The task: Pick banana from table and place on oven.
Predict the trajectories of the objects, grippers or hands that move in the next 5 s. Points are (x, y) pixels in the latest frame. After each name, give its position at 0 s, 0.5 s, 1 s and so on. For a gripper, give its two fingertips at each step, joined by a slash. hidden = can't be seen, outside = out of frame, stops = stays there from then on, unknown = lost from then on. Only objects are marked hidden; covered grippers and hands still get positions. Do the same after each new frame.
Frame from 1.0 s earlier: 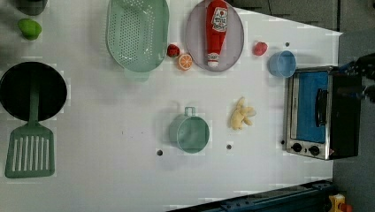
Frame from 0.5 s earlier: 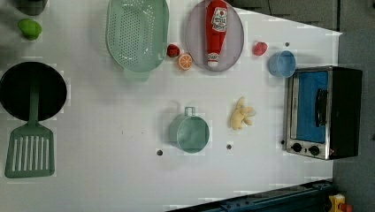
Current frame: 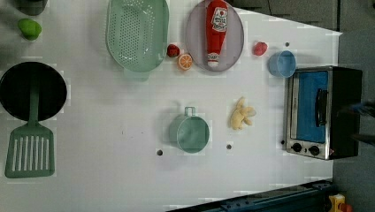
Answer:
yellow plush peeled banana: (241, 115) (241, 115) (241, 115) (241, 115) (241, 113) (241, 112) (266, 111) (335, 104) (366, 103) (365, 112) (371, 121)
black two-finger gripper: (336, 111)/(351, 136) (265, 111)/(282, 130) (252, 99)/(267, 118) (245, 106)/(258, 124) (241, 109)/(251, 122) (236, 112)/(244, 121) (260, 112)/(268, 120) (331, 105)/(340, 115) (362, 102)/(371, 113) (359, 111)/(369, 119) outside

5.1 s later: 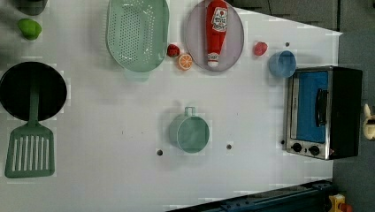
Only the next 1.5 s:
yellow plush peeled banana: (373, 123) (351, 124) stops

